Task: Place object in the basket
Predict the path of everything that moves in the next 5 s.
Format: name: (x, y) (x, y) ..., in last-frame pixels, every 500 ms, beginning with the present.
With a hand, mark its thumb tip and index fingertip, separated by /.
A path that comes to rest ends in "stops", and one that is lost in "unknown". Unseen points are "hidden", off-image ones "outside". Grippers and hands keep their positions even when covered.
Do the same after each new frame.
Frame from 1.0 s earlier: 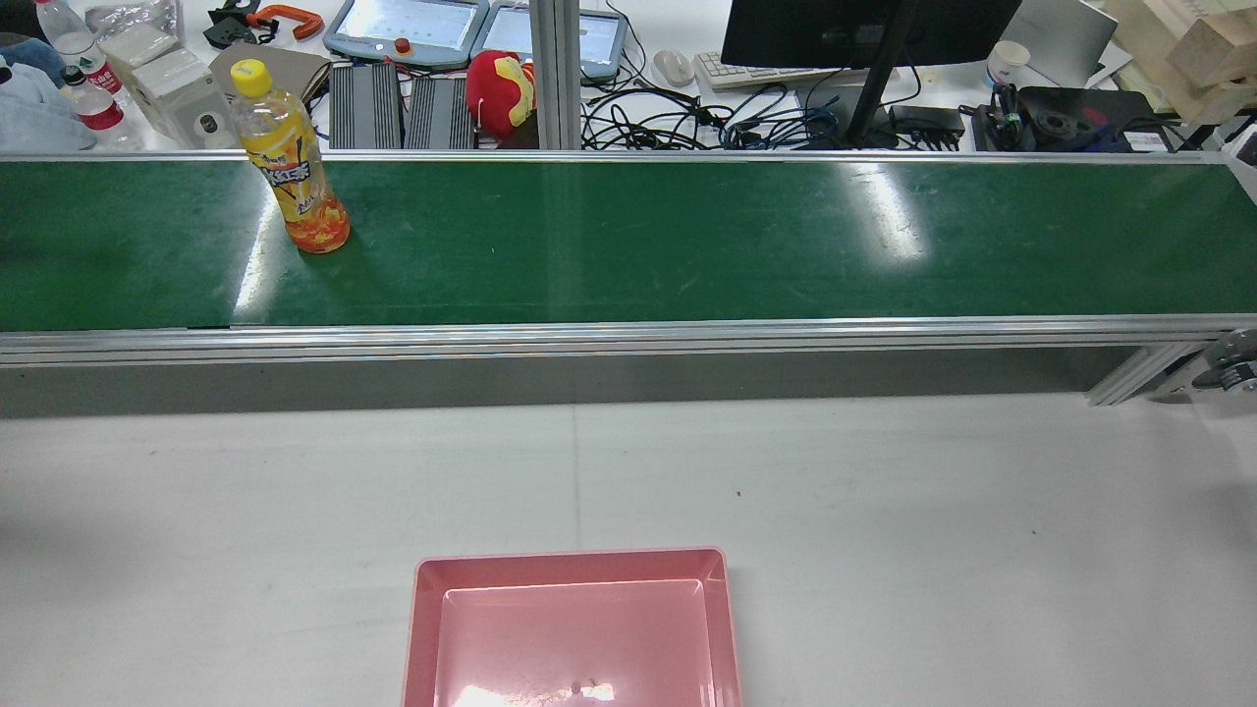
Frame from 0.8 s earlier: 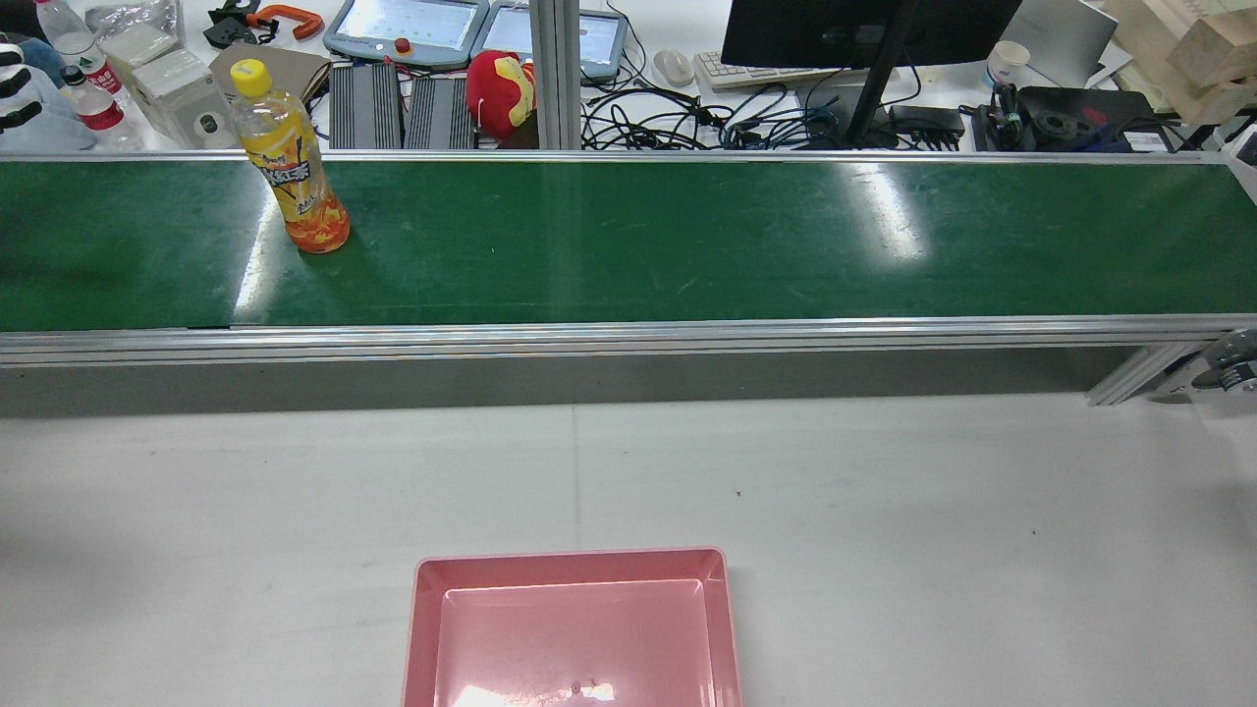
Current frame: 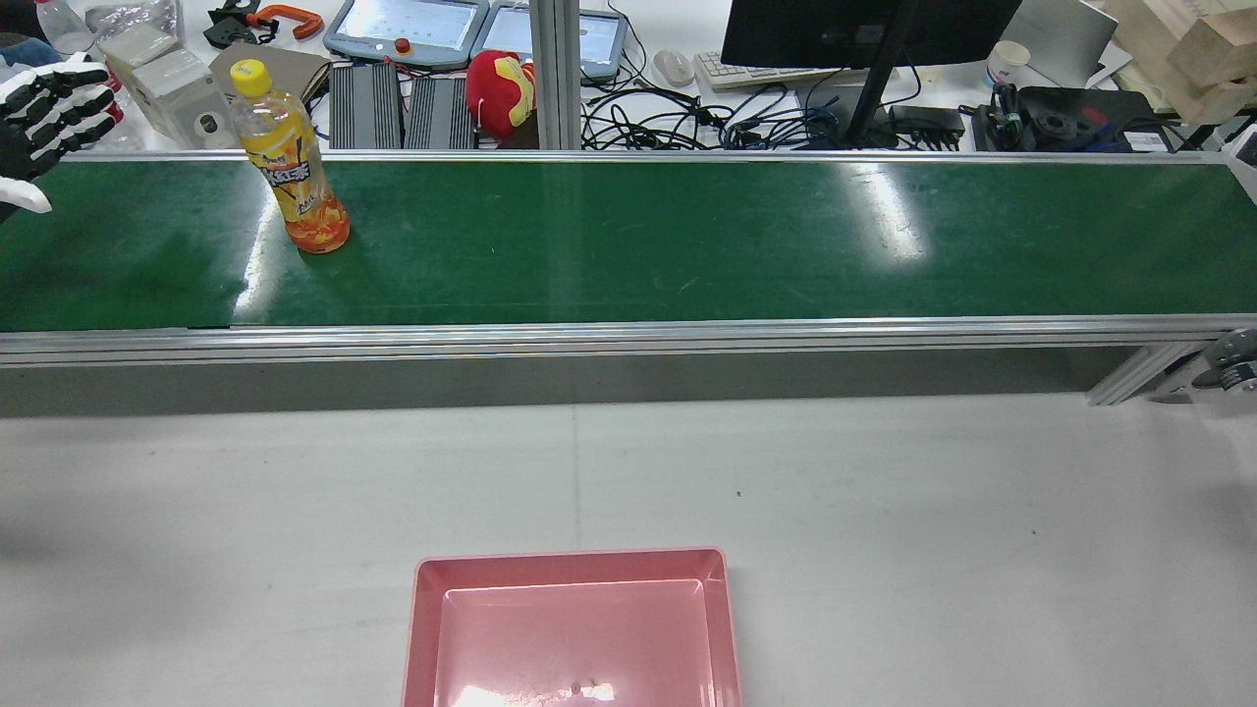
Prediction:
orange drink bottle with yellow cap: (293, 165) (293, 165) (293, 165) (293, 165) (296, 165) (310, 166) (333, 168) (411, 235) (506, 383) (582, 565) (549, 617)
five-fingered robot hand: (47, 206)/(102, 67) (170, 204)/(206, 74) (242, 189)/(261, 65) (286, 197)/(307, 85) (312, 187)/(332, 92) (339, 172)/(358, 107) (365, 160)/(385, 135) (444, 226)/(464, 219) (538, 385)/(560, 381) (626, 582)/(645, 573) (619, 647)/(656, 571)

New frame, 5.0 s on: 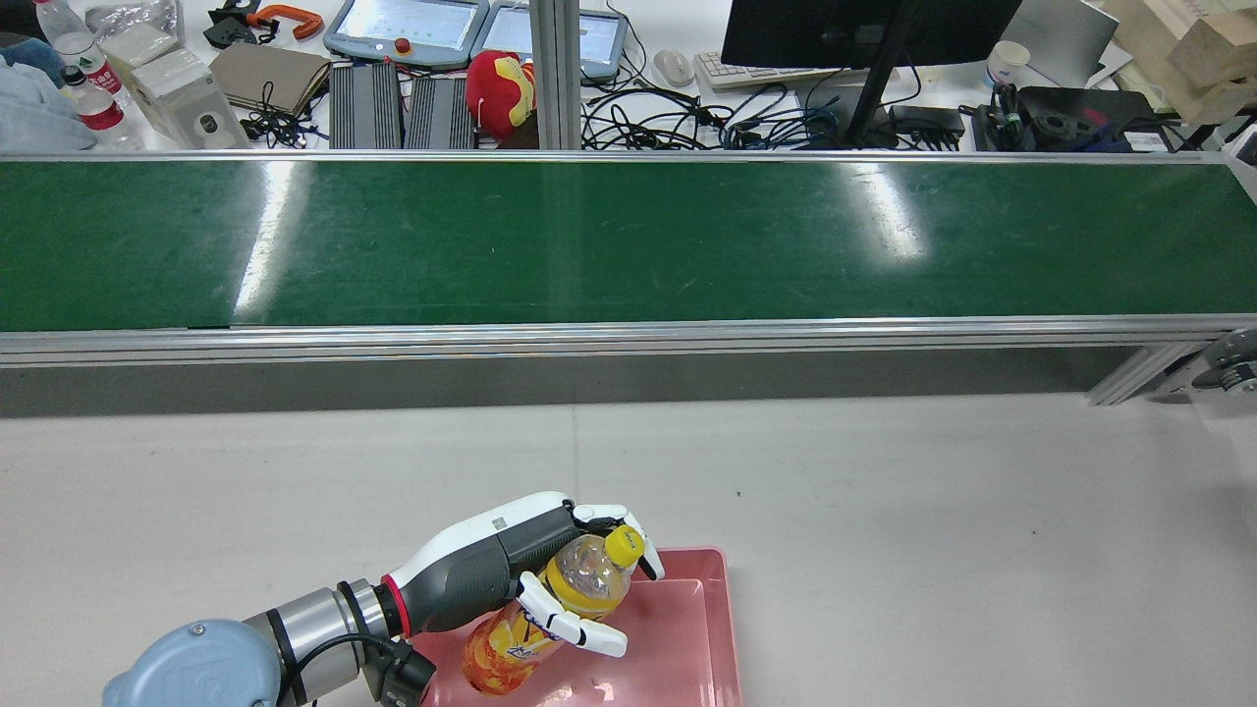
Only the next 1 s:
orange drink bottle with yellow cap: (554, 615) (439, 682) (466, 695)
five-fingered robot hand: (623, 646)/(658, 571) (532, 671)/(618, 560) (491, 606)/(602, 494)

